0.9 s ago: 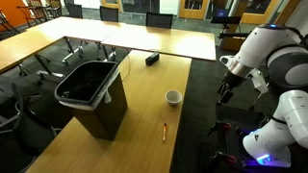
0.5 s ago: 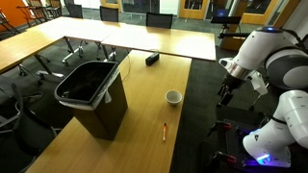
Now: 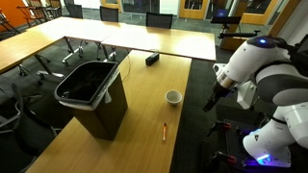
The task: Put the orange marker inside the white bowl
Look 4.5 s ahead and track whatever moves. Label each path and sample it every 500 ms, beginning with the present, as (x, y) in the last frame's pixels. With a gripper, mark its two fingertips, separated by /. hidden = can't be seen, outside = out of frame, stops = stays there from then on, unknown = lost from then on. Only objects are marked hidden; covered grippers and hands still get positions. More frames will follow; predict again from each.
orange marker: (165, 132) (165, 132) (165, 132) (165, 132) (165, 132) (164, 131) (164, 129) hidden hidden (173, 98)
gripper: (211, 99)/(205, 110) (195, 113)/(183, 120) (183, 123)/(169, 124) (174, 127)/(161, 125) (168, 130)/(158, 128) (165, 130)/(163, 130) (165, 119)/(163, 119) (167, 99)/(166, 99) (172, 91)/(171, 91) (177, 90)/(172, 89)

